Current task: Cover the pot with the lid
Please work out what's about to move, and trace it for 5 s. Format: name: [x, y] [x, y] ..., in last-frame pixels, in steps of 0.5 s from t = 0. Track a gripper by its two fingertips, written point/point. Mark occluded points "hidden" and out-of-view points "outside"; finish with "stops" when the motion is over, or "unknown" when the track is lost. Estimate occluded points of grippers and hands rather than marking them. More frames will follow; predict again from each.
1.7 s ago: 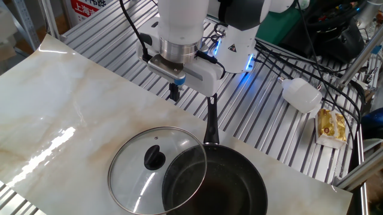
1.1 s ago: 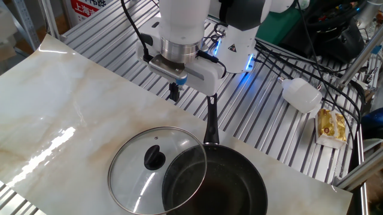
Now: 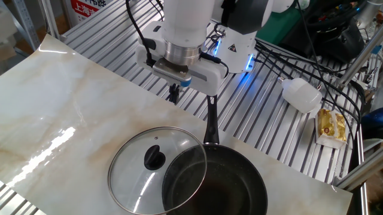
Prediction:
gripper: [174, 101]/[174, 101] [172, 103]/[172, 103] [169, 106]/[169, 106] [169, 107]/[169, 107] [168, 109]/[168, 109] [162, 108]/[162, 108] [162, 108]/[162, 108] [162, 108]/[162, 108] [163, 107]/[163, 107] [162, 116]/[162, 116] [151, 132]/[151, 132]

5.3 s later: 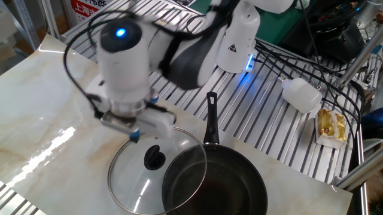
gripper: [137, 139]/[137, 139] [132, 151]/[132, 151] [132, 154]/[132, 154] [138, 156]/[138, 156] [138, 154]/[138, 154] [138, 154]/[138, 154] [138, 154]/[138, 154] [127, 150]/[153, 157] [147, 148]/[172, 157] [149, 147]/[173, 156] [143, 148]/[168, 157]

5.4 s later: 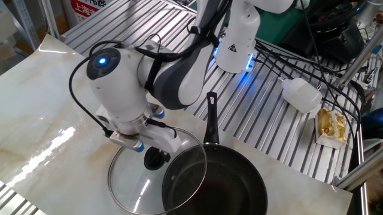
glass lid with black knob: [157, 170] [157, 170] [157, 170] [157, 170] [157, 170] [157, 170] [156, 170] [157, 170] [166, 170] [178, 170] [190, 173]
gripper: [143, 150]/[167, 160] [141, 153]/[165, 162] [142, 154]/[165, 163] [142, 153]/[165, 163] [141, 153]/[164, 163] [141, 153]/[164, 163] [141, 153]/[164, 163] [149, 156]/[157, 159] [158, 155]/[166, 159] [171, 155]/[180, 159] [186, 156]/[196, 160]

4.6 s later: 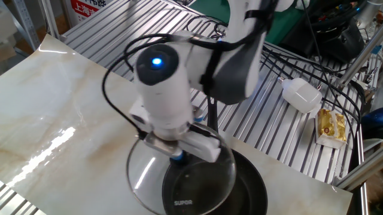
glass lid with black knob: [181, 170] [192, 173] [194, 174] [199, 177] [207, 180] [214, 184] [219, 187] [218, 189] [218, 191] stops
gripper: [174, 154]/[183, 158] [189, 156]/[199, 161] [195, 159]/[204, 164] [196, 158]/[205, 164] [199, 159]/[209, 164] [217, 168]/[227, 174] [218, 173]/[228, 178] [217, 178]/[227, 183] [217, 178]/[226, 183] [218, 180]/[228, 186] [218, 181]/[227, 186]

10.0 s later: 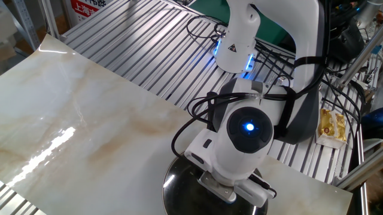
gripper: [214, 183]/[223, 189] [214, 183]/[223, 189] [214, 183]/[223, 189] [205, 176]/[233, 194] [206, 168]/[234, 186] [196, 155]/[225, 173] [181, 141]/[211, 157] [166, 115]/[195, 130] [157, 105]/[187, 119] [159, 96]/[187, 111] [159, 96]/[187, 111]

